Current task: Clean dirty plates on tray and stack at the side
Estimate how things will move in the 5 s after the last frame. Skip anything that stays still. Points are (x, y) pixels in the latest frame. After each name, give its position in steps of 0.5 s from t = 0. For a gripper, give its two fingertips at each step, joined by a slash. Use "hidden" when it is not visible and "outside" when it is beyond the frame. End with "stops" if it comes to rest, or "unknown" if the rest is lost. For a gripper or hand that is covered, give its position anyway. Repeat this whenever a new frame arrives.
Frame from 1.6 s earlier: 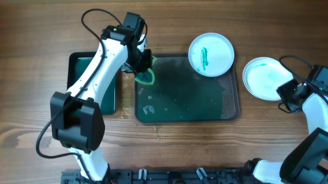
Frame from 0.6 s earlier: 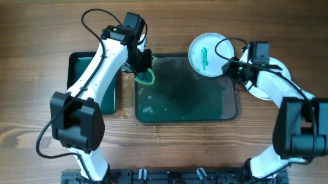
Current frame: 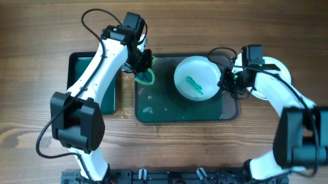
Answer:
white plate with green smear: (197, 78) (195, 81) (193, 83) (190, 82) (182, 82) (181, 82) (181, 83) (179, 83) (178, 85) (176, 87) (175, 88)
green and yellow sponge: (146, 72) (146, 72) (146, 71) (147, 71) (157, 74) (164, 80) (180, 85) (175, 86) (176, 87) (180, 87) (184, 88)
robot's left gripper: (146, 70)/(146, 70) (146, 70)/(146, 70) (146, 69)/(146, 69) (146, 69)/(147, 69) (157, 69)/(157, 69) (167, 78)/(167, 78) (186, 86)/(186, 86) (170, 84)/(170, 84) (187, 85)/(187, 85) (166, 79)/(166, 79) (185, 88)/(185, 88)
robot's right gripper: (219, 85)/(220, 86) (219, 73)/(226, 73) (211, 76)/(215, 75) (210, 88)/(211, 88) (201, 91)/(201, 91) (201, 91)/(201, 91) (201, 91)/(201, 91) (199, 92)/(199, 92) (198, 94)/(198, 94) (197, 94)/(197, 94) (195, 94)/(196, 94)

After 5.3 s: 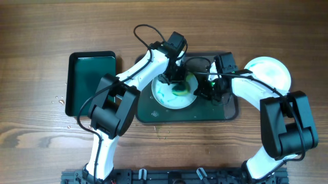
white plate with green smear: (175, 88) (175, 86) (176, 85) (176, 84) (174, 86) (175, 86) (175, 85) (174, 86) (181, 86) (197, 84) (211, 78)
green and yellow sponge: (182, 85) (167, 85) (176, 87) (180, 84) (165, 84) (179, 89) (183, 89) (169, 85) (155, 82) (148, 78) (147, 76)
robot's left gripper: (178, 82)/(178, 82) (157, 82)/(157, 82) (176, 89)/(176, 89) (180, 80)/(181, 80) (160, 82)/(160, 82) (185, 93)/(186, 93) (185, 89)/(185, 89) (160, 79)/(160, 79) (152, 85)/(152, 85) (144, 74)/(144, 74) (147, 72)/(147, 72)
robot's right gripper: (195, 94)/(196, 94) (195, 92)/(195, 92) (196, 90)/(196, 90) (196, 90)/(196, 90) (195, 90)/(195, 90) (195, 90)/(196, 90) (195, 90)/(196, 90) (195, 90)/(195, 90) (194, 92)/(194, 92) (219, 88)/(219, 88) (241, 84)/(241, 84)

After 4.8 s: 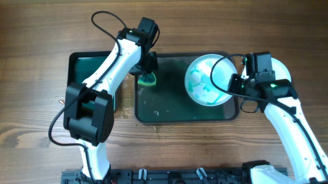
white plate with green smear: (211, 80) (210, 73) (209, 69) (214, 69) (218, 70) (263, 71) (271, 78) (266, 78) stops
green and yellow sponge: (147, 76) (148, 77) (148, 77) (148, 77) (149, 77) (149, 77) (148, 78) (127, 79) (102, 87) (91, 93) (90, 90)
robot's left gripper: (147, 72)/(147, 72) (148, 73)/(148, 72) (149, 73)/(149, 73) (149, 73)/(149, 73) (149, 73)/(149, 73) (149, 73)/(149, 73) (150, 72)/(150, 72) (129, 74)/(129, 74) (87, 76)/(88, 76) (84, 92)/(96, 89) (68, 57)/(97, 51)
robot's right gripper: (237, 85)/(237, 85) (235, 81)/(235, 81) (231, 69)/(231, 69) (227, 63)/(227, 63) (239, 75)/(239, 75) (293, 89)/(293, 89) (282, 89)/(286, 96) (261, 77)/(271, 87) (237, 73)/(251, 79) (237, 74)/(251, 79) (250, 60)/(270, 65)

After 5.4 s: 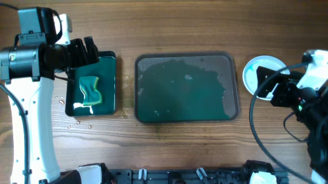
robot's left gripper: (66, 57)/(96, 51) (66, 57)/(96, 51) (67, 57)/(96, 51) (67, 57)/(96, 51) (67, 57)/(96, 51) (67, 57)/(96, 51) (66, 56)/(96, 50) (73, 70)/(104, 68) (82, 92)/(110, 92) (78, 96)/(106, 94) (81, 98)/(108, 96)
robot's right gripper: (260, 69)/(291, 72) (259, 69)/(290, 74) (241, 71)/(272, 69) (231, 93)/(257, 90) (227, 96)/(252, 93) stops

